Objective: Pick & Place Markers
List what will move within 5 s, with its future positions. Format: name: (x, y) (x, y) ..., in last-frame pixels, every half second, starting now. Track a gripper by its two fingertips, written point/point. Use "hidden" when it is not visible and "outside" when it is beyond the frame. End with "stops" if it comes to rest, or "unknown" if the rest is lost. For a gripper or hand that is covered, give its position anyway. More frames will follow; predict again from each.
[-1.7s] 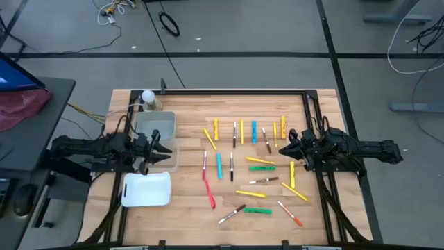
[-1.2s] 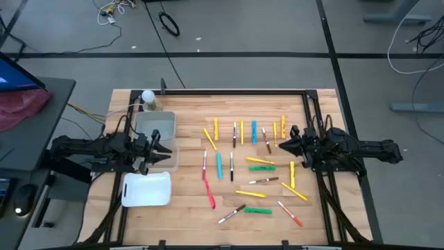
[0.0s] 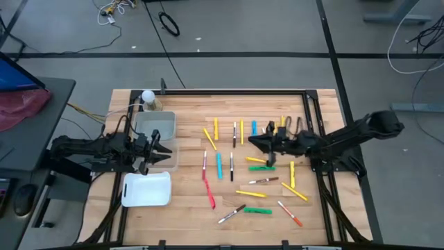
blue highlighter: (254, 132) hidden hidden hidden (251, 128) (214, 138) (205, 145) (204, 148) (204, 150) (194, 144) (181, 138)
robot's left gripper: (172, 153)/(171, 157) (172, 153)/(171, 157) (172, 153)/(171, 157) (172, 153)/(171, 157) (172, 145)/(171, 150) (179, 139)/(177, 152) (194, 137)/(192, 150) (203, 142)/(200, 157) (203, 144)/(201, 153) (200, 147)/(199, 151) (190, 148)/(189, 151)
robot's right gripper: (247, 138)/(247, 137) (244, 132)/(247, 129) (251, 138)/(260, 133) (251, 141)/(257, 138) (255, 138)/(257, 137) (218, 147)/(219, 145) (208, 154)/(208, 151) (209, 156)/(210, 153) (210, 157)/(210, 154) (210, 157)/(211, 154) (210, 156)/(212, 147)

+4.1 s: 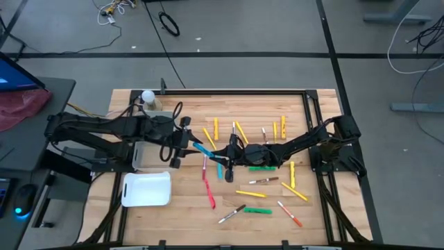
blue highlighter: (204, 150) (191, 143) (179, 136) (157, 119) (162, 121) (163, 120) (161, 117) (166, 123) stops
robot's left gripper: (203, 144)/(201, 152) (199, 148)/(198, 152) (184, 140)/(183, 144) (160, 117)/(161, 119) (164, 119)/(165, 122) (163, 118)/(165, 119) (157, 116)/(160, 117) (160, 121)/(162, 122) (167, 110)/(167, 110) (188, 132)/(188, 132) (190, 143)/(191, 143)
robot's right gripper: (210, 157)/(210, 154) (210, 157)/(211, 154) (210, 156)/(213, 145) (211, 157)/(213, 146) (212, 158)/(213, 147) (212, 158)/(213, 147) (212, 158)/(213, 147) (212, 158)/(213, 147) (217, 156)/(219, 145) (232, 149)/(237, 141) (232, 145)/(238, 140)

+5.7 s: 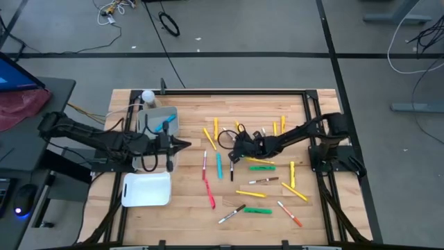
brown-capped marker: (232, 137) (221, 144) (210, 160) (194, 169) (179, 178) (169, 183) (163, 185) (156, 187) (157, 188) (158, 182) (158, 179)
robot's left gripper: (192, 143)/(192, 144) (191, 144)/(190, 154) (201, 151)/(200, 160) (201, 159)/(201, 161) (183, 169)/(182, 171) (141, 185)/(141, 187) (143, 188)/(144, 190) (141, 183)/(142, 188) (149, 178)/(150, 184) (170, 156)/(172, 162) (195, 142)/(196, 146)
robot's right gripper: (236, 144)/(237, 143) (226, 158)/(226, 157) (220, 164)/(220, 162) (220, 164)/(220, 163) (220, 165)/(220, 159) (218, 165)/(218, 158) (217, 162)/(217, 154) (216, 160)/(217, 152) (216, 160)/(217, 153) (218, 151)/(220, 144) (225, 147)/(228, 140)

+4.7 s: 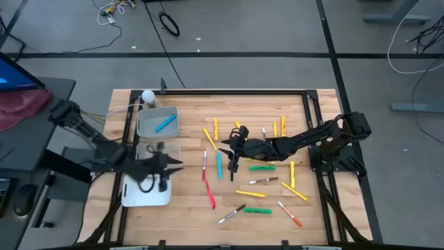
thin yellow highlighter: (241, 132) (241, 132) (241, 132) (241, 132) (243, 133) (243, 133) (240, 133) (231, 139) (225, 144) stops
robot's left gripper: (184, 163)/(185, 168) (195, 128)/(196, 132) (194, 119)/(196, 122) (201, 121)/(203, 124) (205, 128)/(206, 131) (205, 129)/(206, 132) (205, 129)/(206, 132) (206, 127)/(208, 136) (216, 134)/(217, 144) (217, 140)/(217, 146) (216, 143)/(216, 148)
robot's right gripper: (219, 148)/(222, 142) (226, 138)/(229, 132) (225, 125)/(228, 118) (225, 133)/(231, 124) (231, 142)/(235, 132) (242, 134)/(247, 128) (245, 136)/(246, 136) (237, 138)/(237, 137) (226, 147)/(226, 146) stops

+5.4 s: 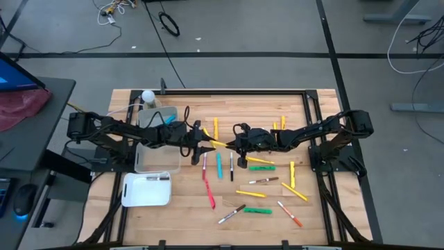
thin yellow highlighter: (223, 144) (217, 145) (188, 147) (170, 149) (169, 150) (167, 146) (168, 146) (167, 147) (166, 148) (164, 149) (161, 149)
robot's left gripper: (216, 142)/(216, 149) (216, 144)/(216, 146) (182, 149)/(182, 152) (153, 146)/(154, 149) (161, 151)/(163, 154) (161, 148)/(163, 150) (159, 146)/(162, 148) (175, 136)/(177, 140) (196, 143)/(196, 144) (180, 152)/(180, 152) (179, 158)/(180, 158)

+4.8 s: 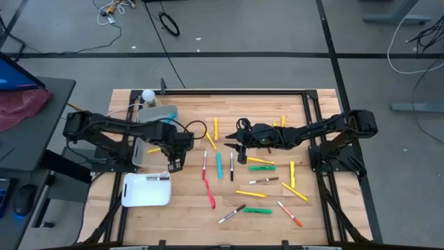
thick yellow highlighter: (283, 127) (283, 127) (283, 127) (283, 127) (283, 127) (283, 127) (283, 127) (283, 127) (283, 126) (268, 123) (241, 126)
black-capped marker: (232, 167) (232, 167) (232, 167) (232, 167) (232, 167) (232, 167) (232, 167) (235, 167) (238, 167) (242, 166) (246, 165)
robot's left gripper: (178, 157)/(178, 158) (190, 147)/(190, 148) (193, 124)/(193, 124) (179, 129)/(179, 129) (179, 130)/(179, 130) (212, 128)/(212, 128) (239, 146)/(239, 146) (239, 149)/(239, 149) (239, 149)/(239, 149) (235, 137)/(235, 138) (231, 126)/(230, 132)
robot's right gripper: (225, 144)/(226, 138) (225, 144)/(226, 138) (224, 144)/(225, 138) (224, 144)/(225, 138) (224, 144)/(225, 138) (236, 135)/(239, 130) (276, 136)/(283, 132) (281, 137)/(291, 135) (285, 134)/(287, 134) (269, 126)/(271, 125) (244, 137)/(245, 135)

